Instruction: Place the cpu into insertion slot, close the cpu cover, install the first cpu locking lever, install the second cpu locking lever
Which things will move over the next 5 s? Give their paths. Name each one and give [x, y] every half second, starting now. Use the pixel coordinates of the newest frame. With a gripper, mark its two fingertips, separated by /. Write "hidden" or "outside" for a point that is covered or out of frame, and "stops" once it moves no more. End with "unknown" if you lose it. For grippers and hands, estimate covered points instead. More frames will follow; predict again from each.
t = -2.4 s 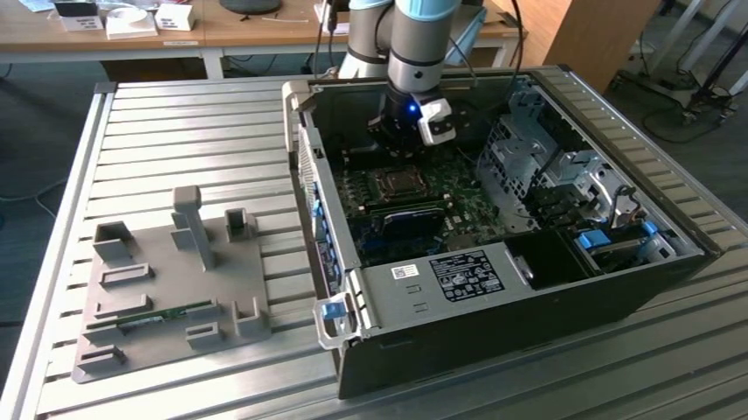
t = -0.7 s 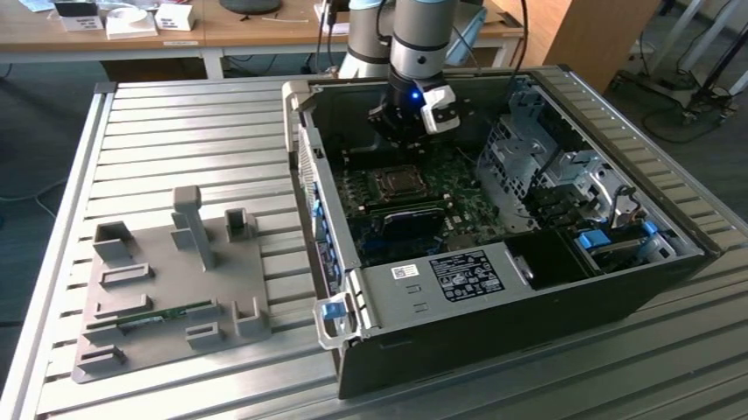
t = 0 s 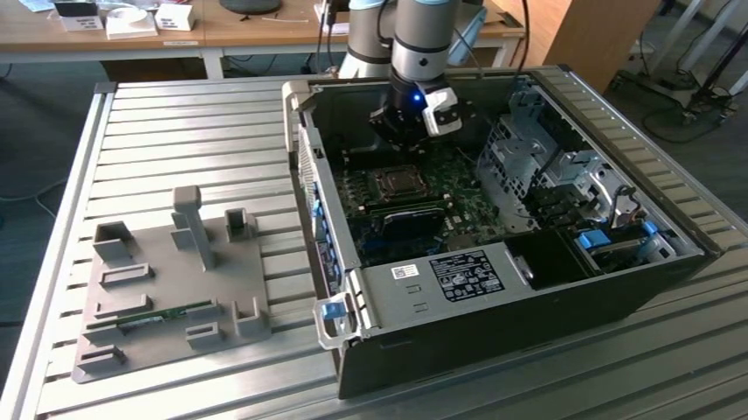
gripper: [404, 157]/[404, 157] [406, 161]/[406, 161] [408, 165]/[408, 165] [409, 166]/[408, 166] [408, 166]/[408, 166] [408, 167]/[408, 167] [409, 169]/[409, 169] stops

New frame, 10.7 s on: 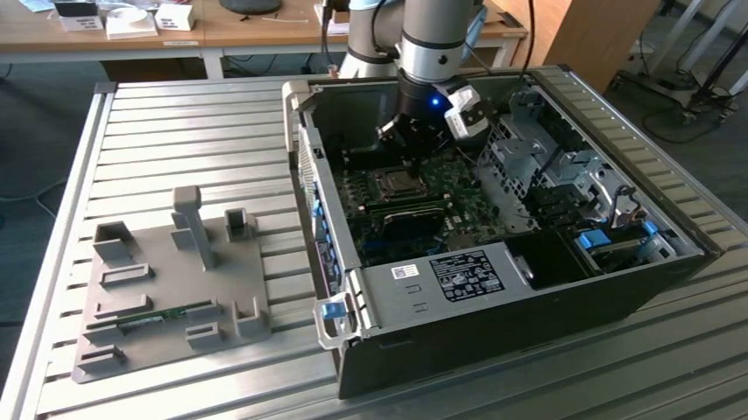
metal cpu locking lever: [399, 167] [399, 167] [400, 172] [403, 181] [403, 186] stops
gripper: [415, 174]/[414, 174] [416, 176]/[415, 176] [416, 176]/[415, 176] [413, 177]/[413, 177] [411, 178]/[411, 178] [411, 178]/[411, 178] [410, 178]/[410, 178] [410, 179]/[410, 179] [407, 181]/[406, 181] [404, 185]/[403, 185] [402, 188]/[401, 188]

